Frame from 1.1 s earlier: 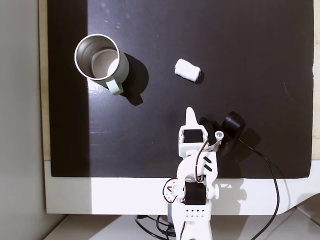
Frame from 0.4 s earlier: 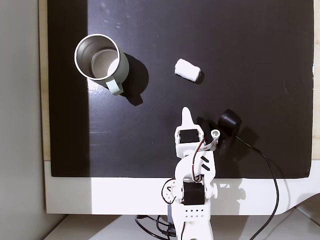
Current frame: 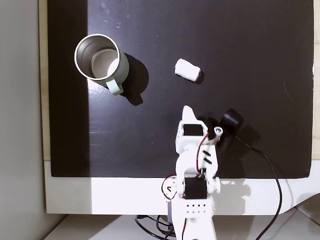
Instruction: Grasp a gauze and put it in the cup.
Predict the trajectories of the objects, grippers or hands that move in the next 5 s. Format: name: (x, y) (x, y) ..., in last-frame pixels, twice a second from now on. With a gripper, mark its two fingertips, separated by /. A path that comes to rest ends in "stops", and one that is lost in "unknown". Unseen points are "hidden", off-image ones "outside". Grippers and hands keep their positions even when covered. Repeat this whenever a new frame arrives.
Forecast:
white gauze roll: (187, 70) (187, 70) (187, 70) (187, 70) (187, 70) (184, 71) (178, 67) (155, 49) (102, 50) (90, 56) hidden
gripper: (189, 107)/(189, 107) (187, 75)/(190, 68) (188, 74)/(203, 49) (186, 75)/(200, 54) (186, 78)/(195, 65) (186, 78)/(189, 73) (179, 70)/(181, 67) (160, 51)/(161, 46) (109, 49)/(108, 44) (98, 57)/(96, 52) (100, 62)/(90, 35)

